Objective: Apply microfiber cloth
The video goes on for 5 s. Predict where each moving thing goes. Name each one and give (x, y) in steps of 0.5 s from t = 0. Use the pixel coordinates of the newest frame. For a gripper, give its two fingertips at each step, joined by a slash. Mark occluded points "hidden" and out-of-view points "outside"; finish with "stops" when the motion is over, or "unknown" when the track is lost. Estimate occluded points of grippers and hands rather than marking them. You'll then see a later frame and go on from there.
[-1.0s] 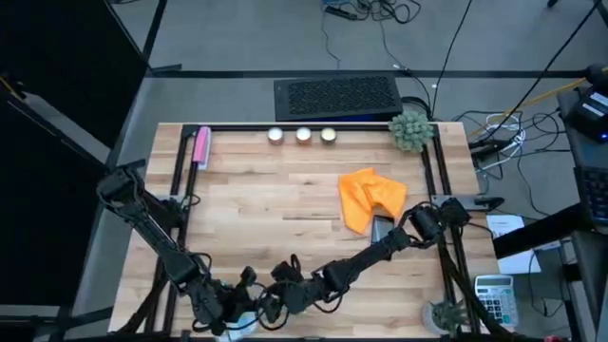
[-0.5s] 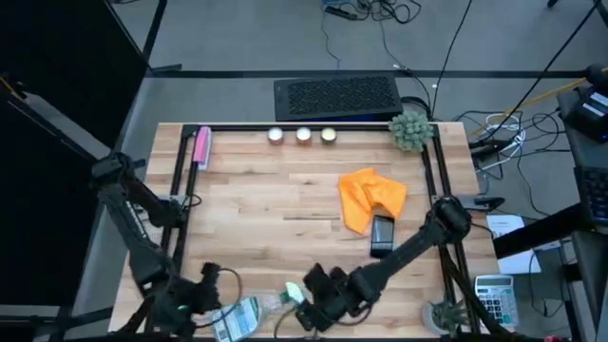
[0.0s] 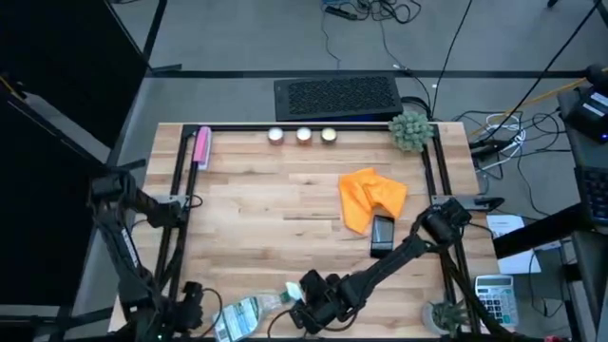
clear spray bottle: (253, 311) (254, 310) (255, 308) (258, 303) (261, 297) (263, 291) (263, 294) (260, 299) stops
left gripper: (203, 321)/(200, 326) (212, 320)/(209, 324) (221, 317)/(219, 321) (235, 310)/(233, 314) (248, 303)/(246, 307) (245, 282)/(244, 285) (242, 276)/(242, 279) (236, 265)/(236, 267) (235, 242)/(235, 245) (243, 217)/(243, 220) (248, 207)/(248, 210)
right gripper: (283, 296)/(289, 308) (283, 296)/(288, 307) (280, 293)/(286, 305) (272, 282)/(277, 294) (263, 272)/(269, 284) (259, 271)/(265, 286) (261, 263)/(267, 291) (277, 256)/(277, 281) (289, 241)/(285, 260) (294, 211)/(291, 230) (315, 197)/(311, 214)

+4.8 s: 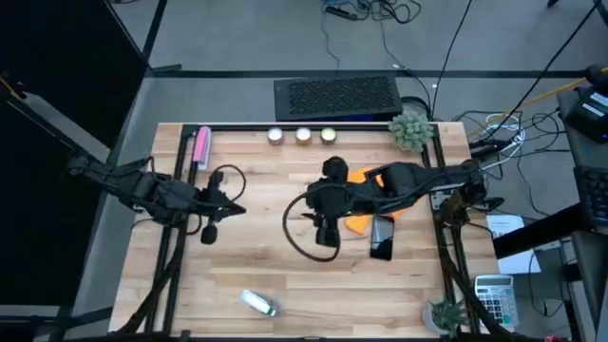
left gripper: (246, 209)/(246, 212) (251, 205)/(251, 208) (256, 200)/(256, 203) (265, 194)/(265, 196) (266, 192)/(266, 195) (266, 191)/(266, 194) (261, 189)/(261, 192) (250, 196)/(250, 199) (242, 195)/(242, 198) stops
right gripper: (306, 197)/(301, 215) (329, 199)/(327, 214) (352, 200)/(351, 211) (369, 199)/(369, 202) (375, 199)/(375, 202) (381, 199)/(381, 201) stops

